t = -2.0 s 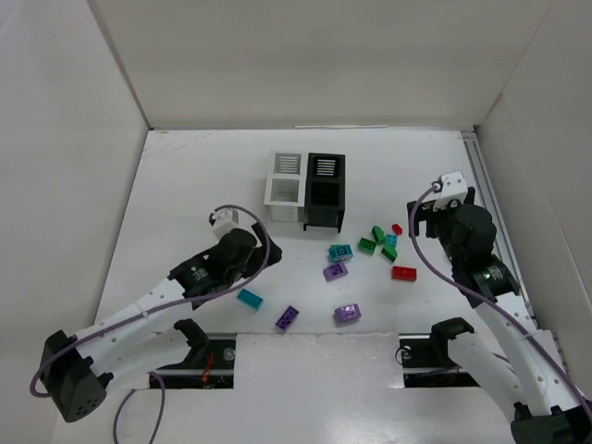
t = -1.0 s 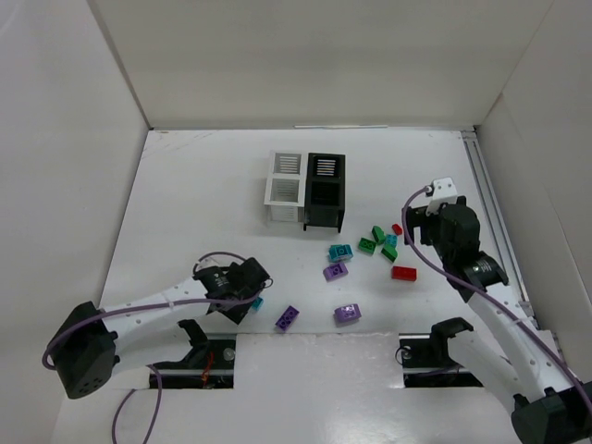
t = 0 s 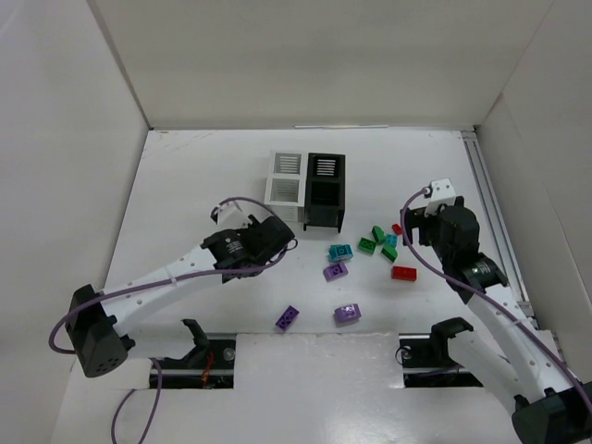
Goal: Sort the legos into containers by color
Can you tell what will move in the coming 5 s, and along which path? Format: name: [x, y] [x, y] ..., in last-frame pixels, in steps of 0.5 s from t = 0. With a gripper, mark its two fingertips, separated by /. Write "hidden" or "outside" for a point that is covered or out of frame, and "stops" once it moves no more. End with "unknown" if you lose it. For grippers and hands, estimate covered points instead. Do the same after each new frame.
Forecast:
large teal studded brick: [340, 252] [340, 252] [340, 252] [340, 252] [340, 252] [339, 247] [334, 241] [298, 168] [289, 168] stops
tiny green brick: [332, 257] [332, 257] [332, 257] [332, 257] [332, 257] [334, 244] hidden [334, 241] stops
robot's left gripper: [262, 249]/[270, 242] [262, 153]/[272, 148] [277, 139]/[286, 137] [273, 151]/[293, 147] [258, 162]/[292, 157] [242, 197]/[276, 192] [236, 204]/[270, 196] [235, 219]/[267, 208] [236, 221]/[268, 210] [244, 222]/[276, 213] [249, 223]/[281, 216]
robot's right gripper: [405, 221]/[439, 213] [403, 222]/[436, 213] [399, 226]/[431, 215] [371, 232]/[399, 213] [342, 261]/[356, 233] [340, 254]/[348, 234] [336, 249]/[340, 238] [297, 161]/[303, 149] [289, 164]/[296, 150] [337, 161]/[357, 138] [398, 226]/[422, 219]

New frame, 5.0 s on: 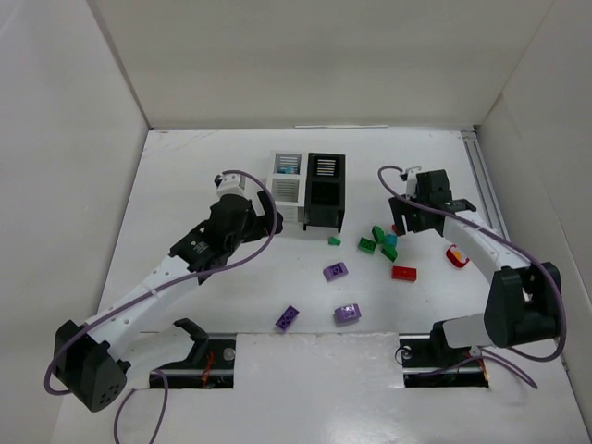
small teal square brick: [391, 241] [391, 241] [390, 241] hidden [292, 168] hidden hidden hidden hidden hidden hidden
robot's left gripper: [249, 224]/[281, 217] [251, 226]/[283, 220] [251, 226]/[283, 220] [249, 224]/[281, 217] [248, 227]/[280, 221] [264, 255]/[295, 253] [283, 314]/[311, 319] [292, 309]/[302, 310] [276, 203]/[287, 201] [271, 183]/[283, 183] [266, 183]/[297, 186]
robot's right gripper: [397, 228]/[421, 222] [384, 243]/[406, 236] [386, 239]/[396, 237] [372, 214]/[382, 209] [290, 162]/[298, 154] [291, 173]/[309, 152] [333, 211]/[353, 189] [354, 212]/[376, 190] [354, 243]/[375, 218] [345, 253]/[365, 226] [336, 273]/[348, 245]

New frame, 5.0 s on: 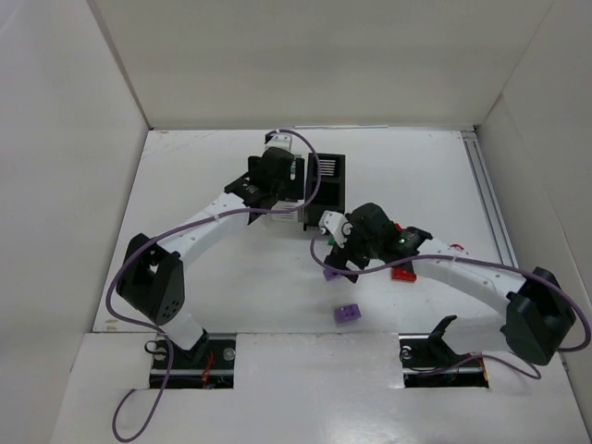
chunky purple brick: [347, 314] [347, 314] [347, 314] [347, 314] [347, 314] [347, 314] hidden hidden hidden hidden [285, 196]
robot's left gripper: [267, 184]/[296, 186] [250, 214]/[283, 215] [245, 245]/[275, 240] [245, 250]/[275, 243] [245, 256]/[275, 249] [302, 285]/[329, 300] [338, 300]/[358, 325] [346, 282]/[354, 290] [280, 190]/[290, 190] [275, 183]/[292, 182] [270, 178]/[304, 179]
robot's right gripper: [337, 271]/[349, 242] [330, 283]/[336, 256] [329, 274]/[331, 263] [279, 193]/[283, 181] [276, 201]/[283, 177] [353, 201]/[376, 174] [370, 225]/[393, 199] [382, 220]/[408, 195] [384, 223]/[409, 200] [382, 227]/[405, 204] [372, 249]/[392, 227]

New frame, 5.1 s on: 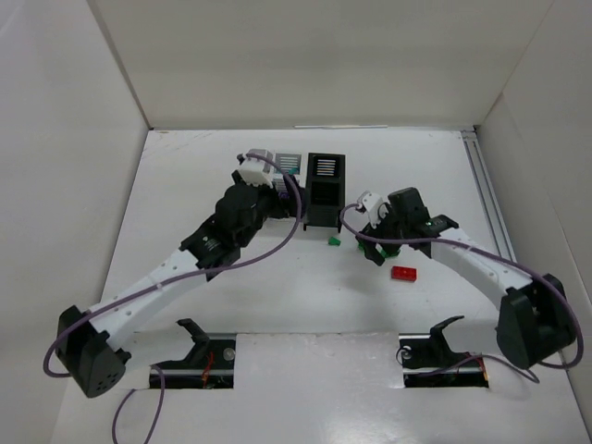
green square brick: [367, 246] hidden [359, 222] [341, 157] hidden hidden hidden hidden hidden hidden hidden
robot's left gripper: [272, 185]/[307, 189] [260, 227]/[293, 228] [258, 227]/[290, 227] [261, 237]/[293, 238] [283, 247]/[315, 254] [321, 243]/[348, 249] [325, 247]/[341, 249] [330, 239]/[341, 239] [339, 242]/[349, 243] [322, 158]/[333, 157] [318, 160]/[338, 162]
robot's right gripper: [366, 255]/[382, 235] [360, 255]/[374, 239] [363, 241]/[370, 233] [331, 155]/[339, 146] [327, 168]/[343, 147] [399, 190]/[429, 175] [407, 191]/[438, 177] [407, 192]/[438, 177] [411, 195]/[443, 181] [410, 214]/[440, 202] [399, 223]/[425, 207]

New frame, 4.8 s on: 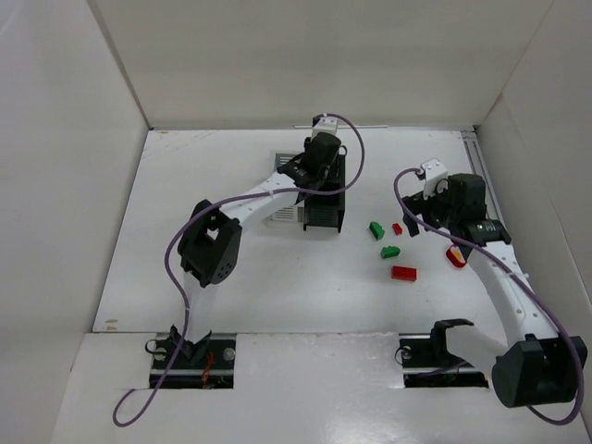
narrow green brick: [376, 230] [376, 230] [376, 230] hidden [322, 174] hidden hidden hidden hidden hidden hidden
narrow green brick: [390, 252] [390, 252] [390, 252] [390, 252] [390, 252] [390, 252] [390, 252] hidden hidden hidden [326, 173]
robot's left gripper: [321, 162]/[331, 163] [306, 160]/[340, 164] [270, 213]/[305, 214] [255, 247]/[286, 242] [261, 250]/[292, 245] [319, 242]/[346, 257] [376, 247]/[387, 267] [389, 243]/[395, 256] [378, 227]/[382, 232] [336, 147]/[343, 149] [319, 153]/[343, 162]
robot's right gripper: [404, 218]/[432, 204] [369, 241]/[388, 221] [372, 234]/[377, 230] [356, 176]/[362, 171] [327, 172]/[341, 157] [388, 178]/[414, 161] [407, 203]/[436, 188] [412, 208]/[442, 193] [418, 207]/[451, 193] [427, 206]/[461, 193] [417, 213]/[449, 199]

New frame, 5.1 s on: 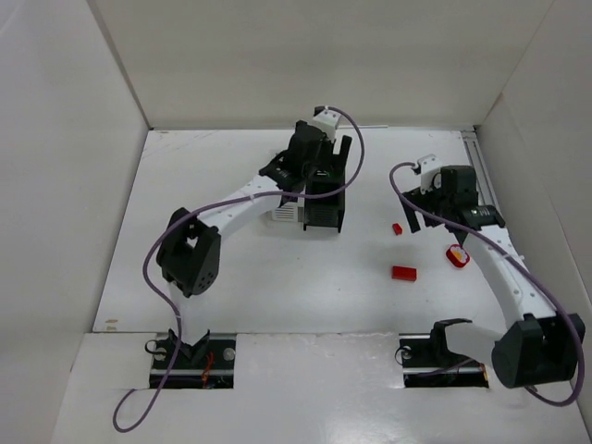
tiny red brick: [397, 228] [398, 228] [391, 222] [333, 186] [320, 216] [320, 216] [320, 216] [320, 216] hidden hidden hidden
robot's left gripper: [316, 145]/[344, 155] [268, 192]/[302, 199] [248, 225]/[279, 224] [249, 233]/[280, 231] [255, 239]/[286, 239] [325, 253]/[349, 279] [393, 266]/[401, 297] [401, 258]/[409, 287] [387, 262]/[391, 270] [344, 173]/[353, 179] [326, 179]/[343, 189]
robot's right gripper: [409, 218]/[439, 205] [393, 226]/[407, 220] [395, 224]/[399, 223] [330, 186]/[334, 182] [321, 195]/[336, 177] [406, 196]/[438, 182] [418, 217]/[451, 203] [416, 215]/[448, 199] [420, 214]/[453, 199] [432, 212]/[467, 200] [442, 216]/[480, 208]

